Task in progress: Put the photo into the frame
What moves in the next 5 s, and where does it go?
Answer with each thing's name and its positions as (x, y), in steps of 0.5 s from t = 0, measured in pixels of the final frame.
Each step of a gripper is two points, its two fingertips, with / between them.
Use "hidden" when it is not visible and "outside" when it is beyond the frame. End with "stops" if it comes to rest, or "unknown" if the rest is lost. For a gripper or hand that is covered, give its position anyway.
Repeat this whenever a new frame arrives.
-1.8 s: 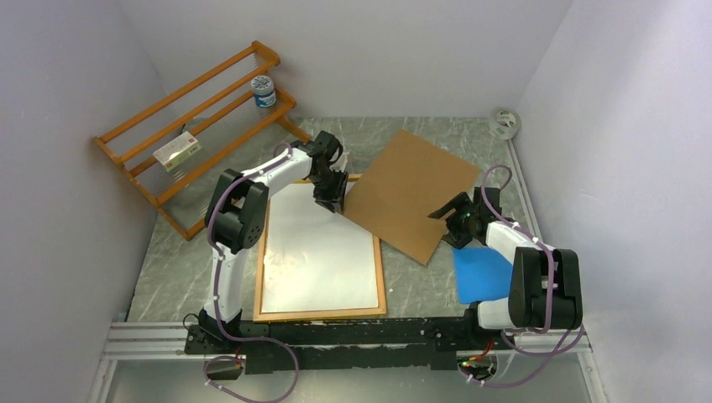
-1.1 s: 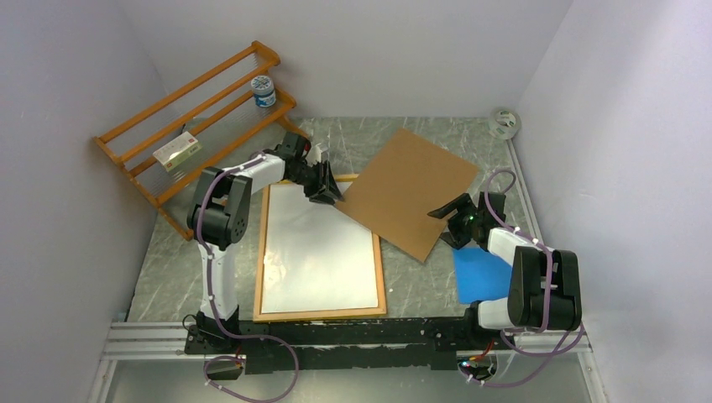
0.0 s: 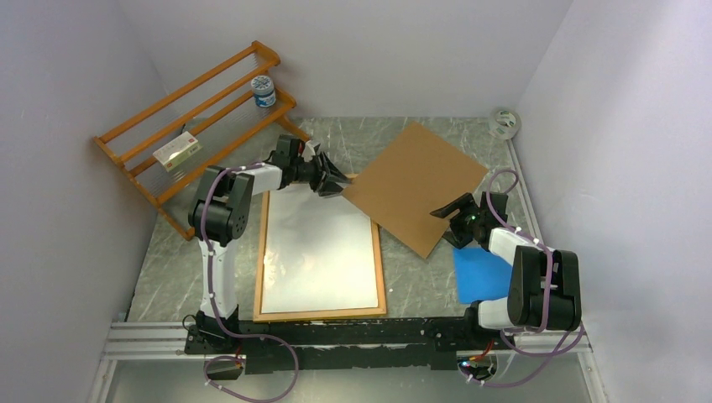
brown backing board: (417, 185) (418, 184) (419, 172) (432, 163) (439, 168) (439, 176) (447, 168) (435, 133) (412, 126) (400, 135) (398, 137)
robot's left gripper: (346, 191)/(351, 182) (356, 193)/(357, 190) (359, 171)/(359, 171) (381, 158)/(381, 158) (416, 171)/(416, 171) (426, 175)/(426, 175) (409, 163)/(426, 192) (387, 152)/(410, 176) (281, 174)/(311, 172) (244, 239)/(271, 227) (260, 247)/(285, 234)
robot's right gripper: (432, 213)/(442, 233) (432, 214)/(442, 233) (450, 201)/(466, 226) (465, 152)/(481, 179) (475, 132)/(486, 158) (479, 153)/(484, 163) (479, 154)/(479, 155) (469, 129)/(469, 130) (445, 137)/(445, 138) (440, 146)/(440, 146) (440, 145)/(440, 146)

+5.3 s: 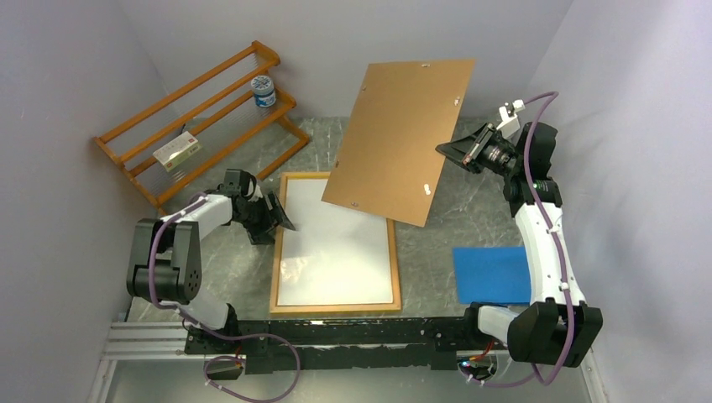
brown backing board: (397, 139) (386, 160) (375, 184) (364, 209) (359, 220) (359, 221) (359, 225) (358, 228) (357, 231) stops
wooden picture frame: (336, 242) (359, 235) stops
robot's left gripper: (276, 241)/(294, 228) (298, 223)/(312, 209) (283, 213)/(297, 201) (291, 214)/(300, 205) (293, 214)/(302, 206) (293, 215)/(301, 208) (293, 217)/(302, 210) stops
robot's right gripper: (438, 147)/(438, 147) (430, 162)/(430, 162) (418, 198)/(418, 199) (401, 207)/(401, 207) (399, 209)/(399, 209) (399, 211)/(399, 211) (400, 216)/(400, 216) (396, 222)/(402, 228) (391, 220)/(410, 234) (398, 225)/(423, 236) (399, 228)/(423, 237)

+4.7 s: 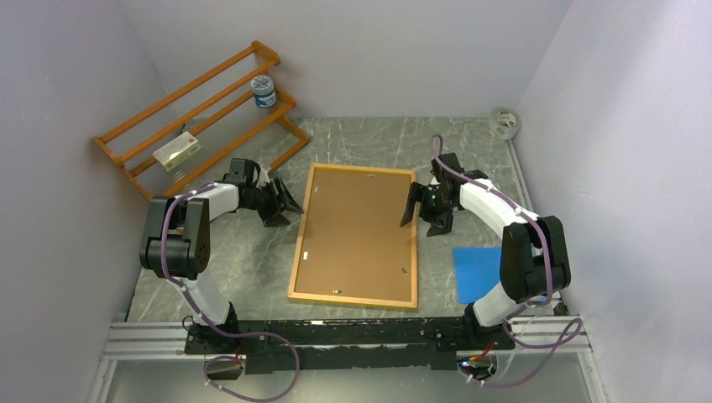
robot's left gripper: (289, 222)/(302, 211) (299, 226)/(308, 219) (301, 225)/(311, 219) (294, 238)/(304, 232) (300, 253)/(304, 250) (301, 254)/(303, 253) (301, 254)/(303, 253) (302, 253)/(302, 253) (302, 253)/(302, 253) (302, 253)/(302, 253) (298, 232)/(308, 226)
robot's right gripper: (402, 225)/(427, 234) (395, 227)/(416, 235) (397, 211)/(418, 218) (368, 215)/(379, 219) (322, 246)/(325, 247) (312, 255)/(314, 255) (312, 249)/(317, 250) (311, 251)/(313, 252) (309, 251)/(310, 251) (309, 245)/(312, 247) (362, 195)/(377, 201)

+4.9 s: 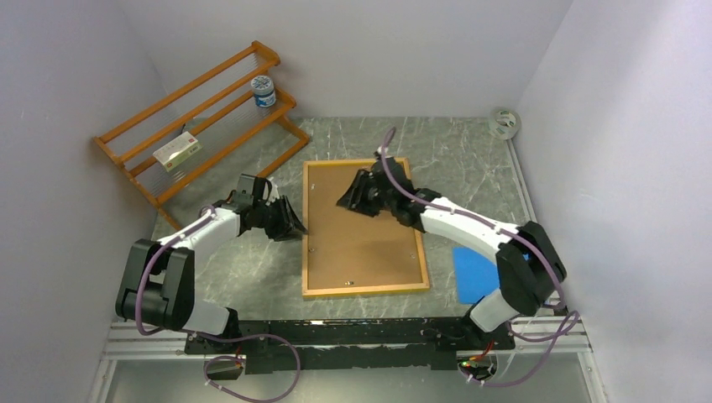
robot's left gripper: (300, 236)/(307, 232) (296, 226)/(309, 219) (299, 224)/(309, 217) (300, 223)/(310, 217) (300, 222)/(310, 217) (299, 222)/(311, 216) (295, 216)/(307, 209) (300, 212)/(305, 209) stops
robot's right gripper: (339, 202)/(349, 206) (397, 190)/(419, 197) (401, 188)/(419, 191) (404, 190)/(417, 191) (407, 190)/(413, 191) (403, 187)/(417, 189) (362, 173)/(371, 178) (320, 183)/(325, 186) (310, 182)/(313, 185) stops

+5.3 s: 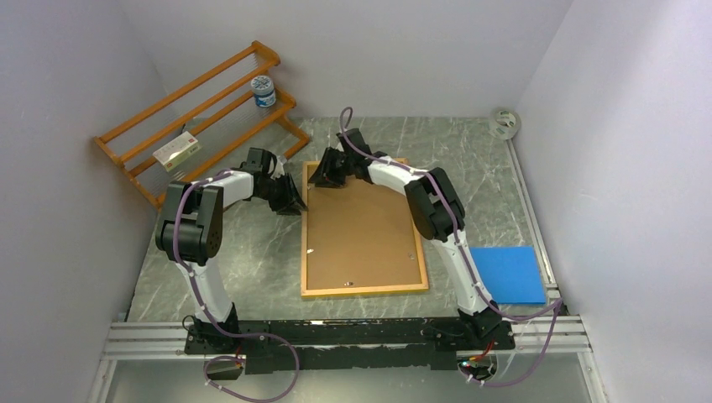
robot's left gripper: (300, 213)/(307, 209) (302, 212)/(308, 209) (303, 212)/(307, 209) (303, 212)/(307, 210) (303, 212)/(307, 210) (302, 212)/(308, 209) (296, 204)/(306, 199) (293, 220)/(304, 214) (297, 224)/(304, 220) (302, 227)/(306, 224) (306, 226)/(309, 224)
robot's right gripper: (311, 181)/(317, 184) (352, 155)/(360, 161) (356, 165)/(364, 170) (358, 166)/(366, 171) (360, 161)/(366, 166) (359, 160)/(366, 166) (361, 175)/(370, 181) (351, 225)/(362, 225) (346, 268)/(353, 266) (345, 283)/(348, 282) (340, 288)/(344, 288)

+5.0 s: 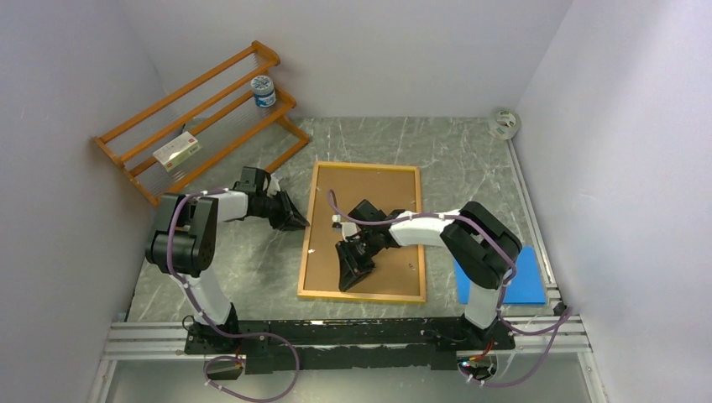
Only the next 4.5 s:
brown backing board: (364, 232) (364, 232) (364, 232) (364, 232) (363, 232) (362, 231) (368, 225) (373, 220) stops
wooden picture frame: (364, 232) (364, 232) (364, 232) (364, 232) (363, 232) (362, 231) (368, 225) (373, 220) stops
robot's left gripper: (306, 227)/(309, 224) (298, 235)/(312, 225) (295, 241)/(309, 232) (295, 241)/(308, 232) (295, 242)/(309, 233) (293, 237)/(309, 227) (312, 209)/(321, 205) (335, 182)/(344, 179) (328, 173)/(347, 169) (289, 190)/(311, 184)
robot's right gripper: (340, 288)/(344, 288) (366, 244)/(378, 243) (407, 255)/(434, 257) (410, 263)/(426, 264) (418, 265)/(424, 266) (407, 255)/(424, 258) (401, 251)/(418, 255) (384, 263)/(404, 267) (399, 225)/(423, 230) (349, 210)/(359, 213)

